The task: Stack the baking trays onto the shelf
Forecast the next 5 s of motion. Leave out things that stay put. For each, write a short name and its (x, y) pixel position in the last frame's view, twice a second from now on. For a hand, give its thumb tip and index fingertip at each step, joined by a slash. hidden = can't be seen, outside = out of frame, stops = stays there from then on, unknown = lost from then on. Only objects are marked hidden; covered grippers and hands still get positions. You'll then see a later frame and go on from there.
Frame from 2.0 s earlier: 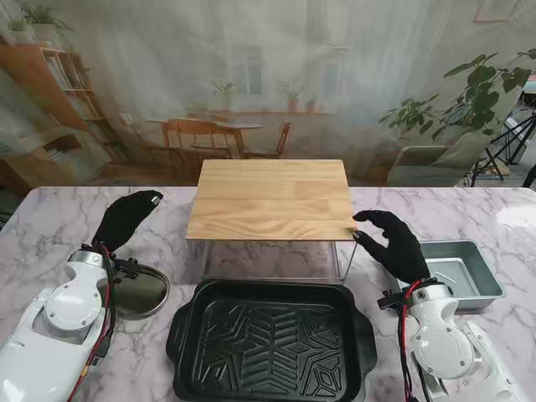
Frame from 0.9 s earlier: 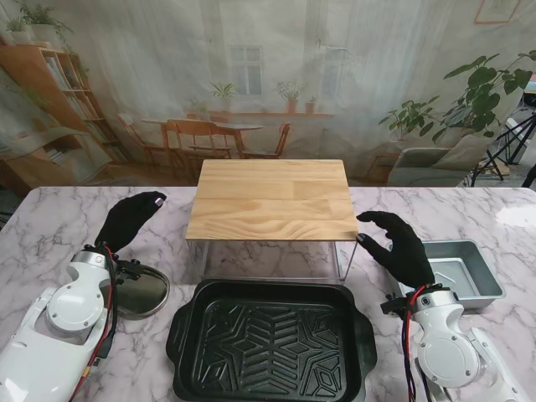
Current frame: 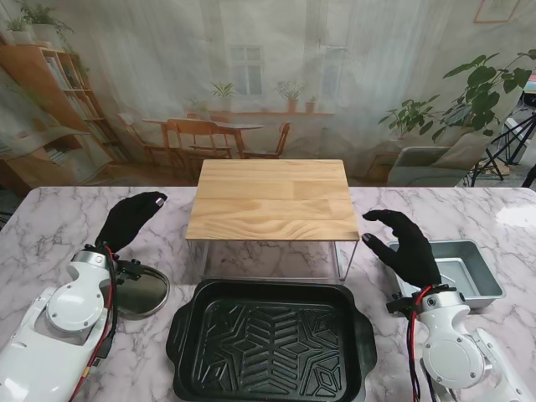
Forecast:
silver rectangular baking pan: (444, 276) (444, 276) (444, 276) (444, 276) (442, 273) (442, 272) (442, 272) (442, 271) (440, 269) (439, 266) (438, 263)
right hand: (364, 237)/(364, 216) (399, 234)/(402, 211) (423, 276)/(419, 233) (434, 296)/(422, 252) (428, 305)/(425, 260) (421, 307)/(417, 265) (419, 308)/(407, 270) (423, 307)/(405, 277) (421, 304)/(406, 276) (419, 301)/(407, 276) (419, 298)/(409, 275)

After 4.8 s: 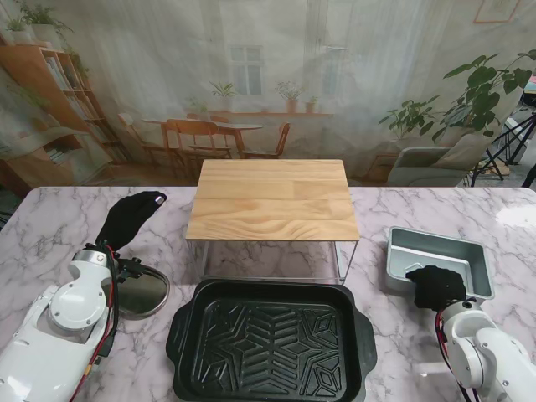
silver rectangular baking pan: (438, 265) (439, 261) (440, 258) (434, 267) (427, 288) (407, 312) (374, 327) (342, 328) (324, 333) (311, 335) (304, 334)
right hand: (418, 300)/(407, 276) (421, 296)/(411, 273) (424, 291)/(416, 271) (419, 302)/(410, 284) (413, 325)/(404, 309) (396, 349)/(387, 333) (368, 361)/(356, 345) (340, 363)/(325, 345) (325, 364)/(309, 345) (310, 363)/(294, 344) (296, 363)/(281, 347)

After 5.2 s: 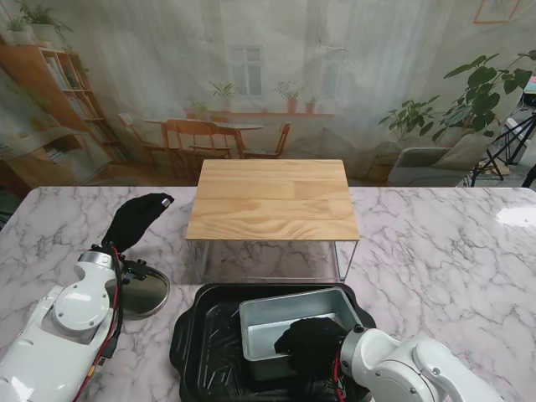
left hand: (167, 202)/(173, 199) (167, 202)/(173, 199) (166, 202)/(172, 199) (166, 202)/(172, 199) (166, 202)/(171, 199) (165, 202)/(170, 199) (162, 203)/(166, 199) (149, 212)/(147, 198) (130, 245)/(117, 210) (116, 260)/(110, 230) (111, 265)/(109, 234)
right hand: (291, 364)/(276, 349) (287, 370)/(277, 356) (279, 363)/(274, 346) (298, 342)/(296, 320) (339, 309)/(338, 285) (384, 274)/(387, 252) (385, 266)/(390, 246) (386, 261)/(390, 242) (385, 260)/(389, 242) stops

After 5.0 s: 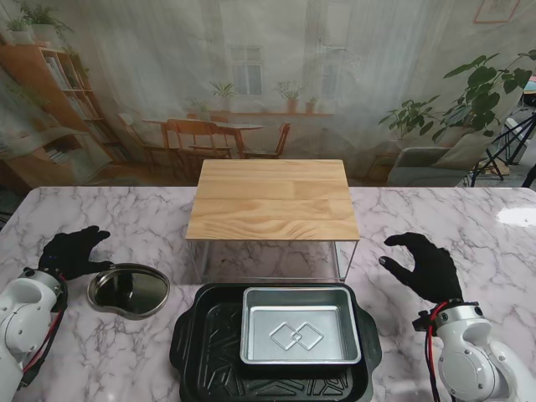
kidney-shaped steel tray: (129, 291) (129, 291) (129, 291) (129, 291) (128, 291) (116, 295) (120, 291) (120, 291) (123, 290) (121, 294) (118, 296)
left hand: (111, 265)/(109, 234) (113, 275)/(112, 247) (115, 277)/(113, 255) (114, 277)/(116, 258) (111, 273)/(116, 260) (111, 269)/(113, 257) (110, 266)/(111, 255) (104, 266)/(107, 255) (100, 267)/(106, 256) (100, 273)/(110, 262) (98, 274)/(109, 264)
right hand: (381, 260)/(386, 242) (381, 260)/(385, 241) (380, 260)/(384, 241) (379, 258)/(384, 241) (379, 256)/(384, 239) (379, 254)/(384, 237) (379, 253)/(383, 236) (379, 253)/(383, 236) (379, 252)/(383, 235) stops

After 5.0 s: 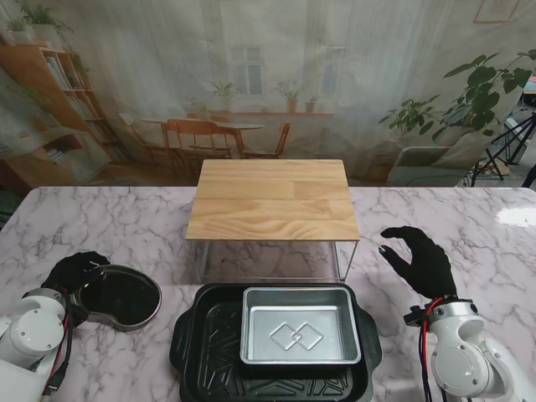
kidney-shaped steel tray: (118, 296) (120, 296) (107, 294) (105, 302) (121, 309) (149, 308) (176, 307) (201, 306) (226, 305) (244, 309) (258, 314)
left hand: (98, 274)/(109, 264) (100, 271)/(109, 260) (86, 268)/(96, 256) (85, 272)/(97, 260) (103, 274)/(115, 264) (132, 271)/(144, 261) (161, 268)/(173, 258) (187, 266)/(199, 256) (213, 264)/(225, 255) (231, 268)/(243, 259) (245, 273)/(258, 266)

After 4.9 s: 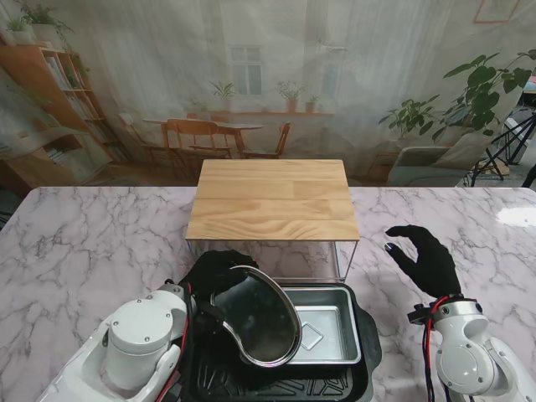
kidney-shaped steel tray: (257, 315) (265, 312) (275, 317) (287, 324) (290, 324) (300, 332) (299, 336) stops
left hand: (244, 274)/(257, 266) (250, 271)/(262, 264) (260, 275)/(271, 268) (270, 271)/(272, 264) (263, 268)/(268, 261) (266, 276)/(270, 274) (262, 277)/(266, 275) (250, 277)/(253, 272) (227, 277)/(226, 264) (204, 277)/(198, 256) (184, 283)/(179, 258)
right hand: (387, 246)/(388, 232) (386, 246)/(387, 233) (386, 246)/(386, 233) (386, 246)/(386, 233) (386, 246)/(386, 233) (386, 246)/(386, 234) (386, 247)/(386, 234) (385, 250)/(386, 235) (382, 256)/(386, 237) (379, 263)/(386, 239) (376, 274)/(385, 247)

